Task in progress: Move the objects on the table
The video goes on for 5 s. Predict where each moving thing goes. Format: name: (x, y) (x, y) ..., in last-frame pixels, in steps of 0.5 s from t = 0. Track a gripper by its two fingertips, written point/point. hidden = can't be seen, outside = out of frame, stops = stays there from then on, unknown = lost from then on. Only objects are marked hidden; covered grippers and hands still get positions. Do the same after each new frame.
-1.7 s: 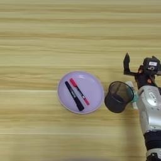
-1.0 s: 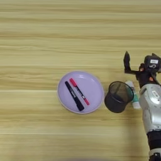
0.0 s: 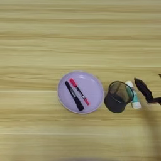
black mesh pen holder: (119, 97) (119, 97) (119, 97) (119, 97) (119, 97) (118, 96) (118, 93) (118, 91) (117, 88) (116, 84) (116, 84)
black robot gripper: (135, 78)/(159, 74) (126, 92)/(149, 86) (117, 106)/(139, 97) (110, 115)/(131, 103) (107, 111)/(126, 101) (105, 105)/(124, 95) (105, 99)/(123, 91) (106, 94)/(123, 86) (105, 90)/(121, 83) (104, 87)/(120, 80) (106, 94)/(123, 86)

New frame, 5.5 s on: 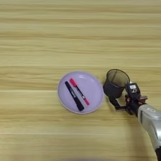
green and white glue stick: (133, 95) (133, 95) (133, 95) (133, 95) (133, 95) (133, 95) (133, 95) (132, 95) (130, 94) (128, 94) (127, 94)
black robot gripper: (109, 97)/(127, 89) (113, 97)/(132, 91) (118, 96)/(137, 92) (119, 97)/(138, 93) (119, 98)/(139, 95) (119, 98)/(139, 95) (118, 99)/(138, 95) (118, 99)/(137, 95) (118, 99)/(135, 95) (122, 99)/(132, 97) (123, 100)/(132, 97)

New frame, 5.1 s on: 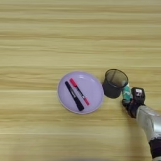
green and white glue stick: (127, 94) (134, 87) (141, 80) (139, 66) (132, 55) (105, 58) (90, 68) (88, 75) (88, 80) (88, 84) (86, 87)
black robot gripper: (123, 100)/(132, 98) (130, 94)/(138, 93) (136, 87)/(145, 87) (133, 73)/(144, 73) (126, 62)/(138, 62) (101, 66)/(112, 64) (88, 76)/(97, 72) (86, 83)/(95, 80) (87, 88)/(95, 84) (87, 91)/(95, 87) (84, 92)/(96, 86)

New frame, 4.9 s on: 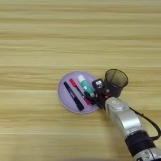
green and white glue stick: (86, 87) (88, 87) (90, 87) stops
black robot gripper: (85, 92)/(95, 86) (81, 91)/(94, 83) (75, 91)/(90, 81) (70, 94)/(85, 84) (66, 99)/(83, 89) (65, 101)/(82, 94) (65, 101)/(82, 95) (66, 102)/(83, 96) (66, 103)/(83, 97) (68, 103)/(83, 98) (72, 104)/(82, 100)

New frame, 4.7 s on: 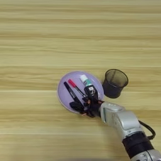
black marker: (74, 96) (74, 96) (73, 96) (73, 97) (73, 95) (74, 89) (76, 80) (81, 72) (90, 65) (105, 58) (114, 54)
black robot gripper: (70, 103)/(83, 99) (73, 104)/(81, 101) (75, 105)/(80, 101) (75, 105)/(80, 101) (75, 103)/(81, 100) (75, 98)/(81, 94) (77, 89)/(83, 86) (81, 81)/(87, 78) (90, 74)/(96, 71) (104, 67)/(111, 65) (113, 63)/(120, 62)

